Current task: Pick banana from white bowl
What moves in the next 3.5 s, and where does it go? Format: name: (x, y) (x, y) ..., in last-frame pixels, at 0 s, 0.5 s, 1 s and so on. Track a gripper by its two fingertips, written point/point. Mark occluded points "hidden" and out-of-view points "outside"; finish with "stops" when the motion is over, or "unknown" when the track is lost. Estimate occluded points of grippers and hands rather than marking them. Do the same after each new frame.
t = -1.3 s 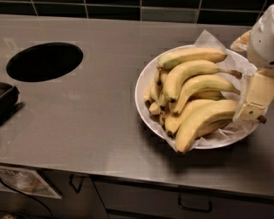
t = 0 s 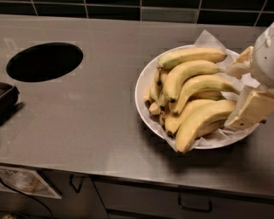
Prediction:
yellow banana: (213, 118) (213, 118) (213, 118) (213, 118) (213, 118) (213, 118) (213, 117) (224, 114)
robot gripper: (226, 72)/(225, 126) (221, 83)/(221, 126) (218, 88)/(219, 127) (217, 91)/(218, 129) (215, 95)/(216, 129) (214, 98)/(214, 126) (214, 98)/(214, 123) (226, 97)/(228, 122)

